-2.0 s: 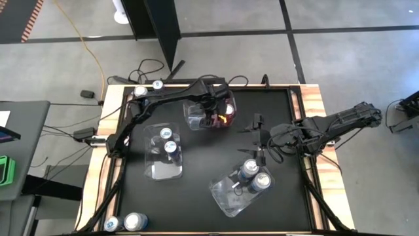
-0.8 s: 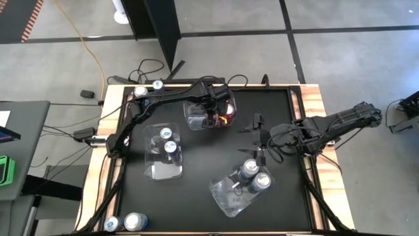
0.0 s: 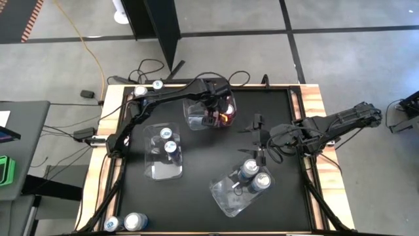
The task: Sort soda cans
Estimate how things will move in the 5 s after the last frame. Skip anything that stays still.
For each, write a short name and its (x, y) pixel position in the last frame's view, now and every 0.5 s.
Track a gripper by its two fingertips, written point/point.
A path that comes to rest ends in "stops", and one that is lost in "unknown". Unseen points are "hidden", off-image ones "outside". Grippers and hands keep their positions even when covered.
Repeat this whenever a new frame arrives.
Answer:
left gripper: (204, 119)/(222, 117) (204, 119)/(223, 115) (202, 119)/(223, 113) (187, 122)/(206, 112) (172, 125)/(190, 111) (158, 124)/(175, 109) (151, 107)/(169, 103) (149, 92)/(165, 95) (152, 86)/(166, 90) (152, 88)/(166, 92) (152, 90)/(166, 94)
right gripper: (237, 150)/(238, 132) (237, 150)/(238, 132) (236, 149)/(237, 132) (229, 144)/(232, 126) (222, 138)/(227, 120) (215, 131)/(221, 113) (208, 121)/(214, 103) (204, 116)/(210, 97) stops

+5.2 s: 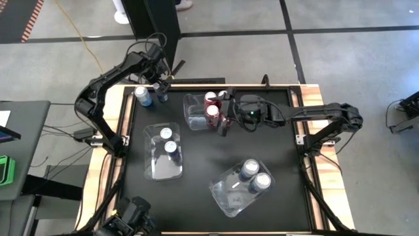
slim blue and silver can: (160, 91) (160, 91) (160, 91) (160, 92) (160, 92) (160, 93) (159, 92) (156, 98) (152, 123) (151, 134) (154, 137)
left gripper: (153, 91)/(166, 95) (153, 91)/(166, 95) (153, 92)/(166, 95) (153, 92)/(166, 95) (154, 92)/(166, 95) (154, 93)/(166, 96) (153, 91)/(165, 94) (150, 99)/(162, 99) (145, 127)/(157, 122) (145, 140)/(156, 132) (149, 142)/(158, 134)
right gripper: (206, 117)/(209, 99) (206, 118)/(209, 100) (206, 119)/(209, 102) (206, 120)/(209, 102) (206, 120)/(209, 103) (206, 120)/(209, 103) (206, 122)/(209, 105) (206, 124)/(208, 108) stops

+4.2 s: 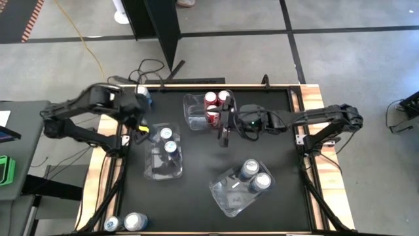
slim blue and silver can: (150, 133) (152, 135) (155, 138) (158, 139) (161, 139) (160, 138) stops
left gripper: (143, 139)/(155, 131) (147, 141)/(157, 133) (150, 143)/(159, 135) (153, 144)/(162, 136) (157, 144)/(166, 136) (155, 144)/(165, 135) (151, 145)/(162, 130) (146, 148)/(159, 130) (140, 151)/(155, 131) (144, 139)/(153, 117) (140, 118)/(156, 113)
right gripper: (206, 127)/(207, 110) (206, 127)/(207, 110) (206, 127)/(207, 111) (206, 127)/(207, 111) (206, 127)/(207, 111) (206, 127)/(207, 111) (206, 127)/(207, 111) (206, 129)/(207, 112) (207, 131)/(207, 114) (207, 132)/(208, 115) (214, 153)/(213, 134)

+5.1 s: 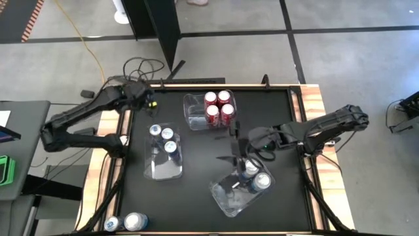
left gripper: (139, 114)/(157, 113) (137, 105)/(156, 105) (135, 96)/(156, 97) (134, 92)/(156, 93) (135, 92)/(157, 93) (135, 93)/(157, 93) (135, 93)/(157, 94) (135, 94)/(156, 95) (137, 94)/(153, 96) stops

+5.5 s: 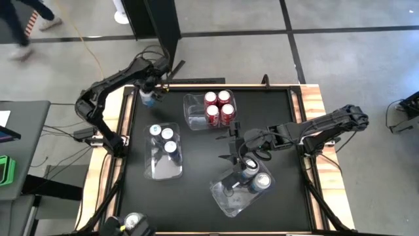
white and light blue can: (147, 96) (168, 96) (193, 130) (218, 164) (217, 166) (216, 168) (215, 169) (211, 165) (207, 161) (204, 157) (202, 154)
clear plastic bin: (241, 188) (241, 188) (241, 188) (241, 188) (239, 184) (237, 179) (234, 174) (230, 171) (225, 167) (220, 163) (217, 161)
white and light blue can: (248, 170) (248, 170) (248, 170) (248, 170) (248, 169) (248, 167) (247, 166) (244, 163) (240, 160) (236, 157) (233, 156)
white and light blue can: (260, 183) (260, 183) (260, 183) (260, 183) (257, 182) (254, 182) (251, 181) (246, 178) (241, 176) (236, 173) (234, 171)
left gripper: (140, 94)/(156, 97) (162, 104)/(172, 90) (186, 137)/(196, 124) (209, 171)/(220, 157) (209, 173)/(220, 160) (209, 175)/(220, 163) (208, 175)/(219, 164) (204, 171)/(216, 160) (201, 167)/(213, 157) (197, 163)/(210, 153) (195, 161)/(209, 151)
right gripper: (218, 157)/(215, 139) (219, 143)/(224, 124) (231, 147)/(235, 128) (243, 151)/(247, 132) (241, 155)/(245, 135) (239, 159)/(242, 139) (237, 163)/(240, 142) stops

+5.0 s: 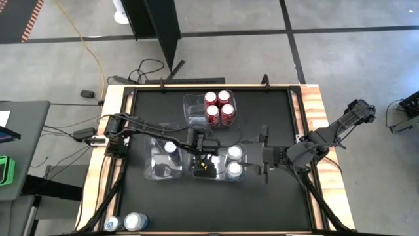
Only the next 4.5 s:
left gripper: (195, 161)/(209, 151) (192, 160)/(210, 150) (191, 159)/(210, 148) (176, 171)/(192, 156) (161, 182)/(173, 164) (145, 195)/(155, 176) (125, 216)/(139, 202) (113, 230)/(129, 219) stops
right gripper: (237, 163)/(240, 142) (237, 163)/(240, 142) (236, 163)/(239, 142) (224, 164)/(226, 144) (212, 166)/(213, 146) (201, 170)/(202, 150) (197, 184)/(196, 163) (194, 192)/(192, 171) stops

